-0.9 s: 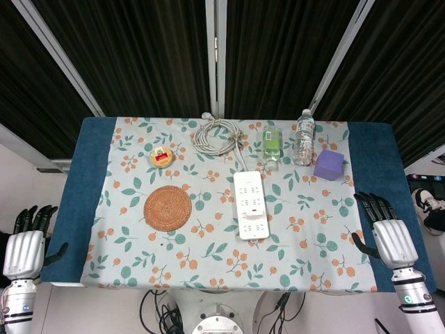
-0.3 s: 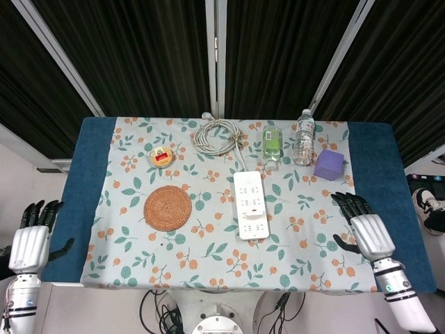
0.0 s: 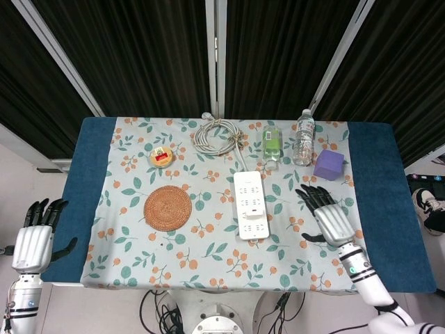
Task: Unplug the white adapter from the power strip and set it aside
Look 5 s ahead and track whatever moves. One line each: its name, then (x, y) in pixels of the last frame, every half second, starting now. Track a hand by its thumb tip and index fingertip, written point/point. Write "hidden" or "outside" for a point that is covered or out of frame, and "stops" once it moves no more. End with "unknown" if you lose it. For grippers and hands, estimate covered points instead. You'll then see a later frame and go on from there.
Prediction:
white adapter: (254, 213) (252, 212) (235, 212) (231, 212) (231, 212) (231, 212) (231, 212) (231, 212) hidden hidden hidden
white power strip: (251, 205) (249, 205) (236, 205) stops
left robot hand: (76, 238)/(68, 201) (74, 239)/(66, 202) (79, 238)/(74, 201) (140, 245)/(153, 218) (187, 251)/(205, 232) (212, 253)/(232, 238) (213, 252)/(232, 236) (215, 251)/(233, 235) stops
right robot hand: (302, 235)/(296, 190) (270, 227)/(262, 186) (247, 224)/(238, 183) (261, 217)/(245, 172) (261, 221)/(235, 181) (257, 225)/(225, 191) (247, 222)/(218, 198) (242, 218)/(217, 204) (238, 217)/(217, 205) (238, 216)/(218, 205) (240, 216)/(221, 204)

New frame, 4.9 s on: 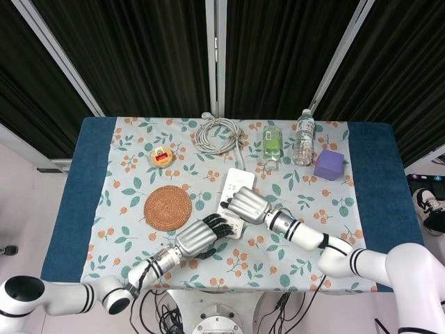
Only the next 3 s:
white adapter: hidden (234, 210) (231, 205) (242, 198) (265, 201) (284, 205) (284, 205)
left robot hand: (216, 250)/(234, 233) (216, 249)/(234, 230) (216, 248)/(234, 230) (214, 245)/(232, 226) (173, 228)/(184, 202) (118, 214)/(118, 181) (54, 225)/(42, 192)
right robot hand: (240, 216)/(220, 204) (242, 215)/(224, 203) (240, 210)/(220, 196) (251, 203)/(233, 187) (272, 202)/(254, 179) (302, 205)/(287, 174) (348, 216)/(343, 178)

